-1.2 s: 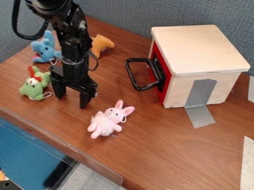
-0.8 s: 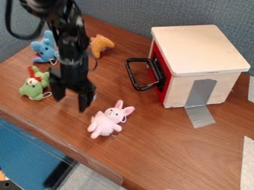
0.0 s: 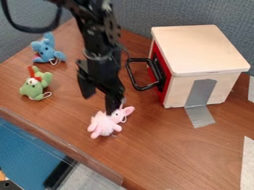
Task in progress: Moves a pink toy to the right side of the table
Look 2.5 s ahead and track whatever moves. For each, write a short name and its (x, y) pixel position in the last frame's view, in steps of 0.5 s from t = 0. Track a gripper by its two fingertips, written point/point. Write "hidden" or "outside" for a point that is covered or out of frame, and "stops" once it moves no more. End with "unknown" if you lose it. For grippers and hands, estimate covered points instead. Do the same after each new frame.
pink plush bunny: (109, 121) (112, 122) (131, 124) (155, 132) (168, 148) (173, 157)
black robot gripper: (87, 98)/(109, 115) (98, 119)/(118, 136) (119, 127)/(135, 140) (146, 138)/(157, 148) (156, 147)/(174, 163) (158, 151)/(183, 172)

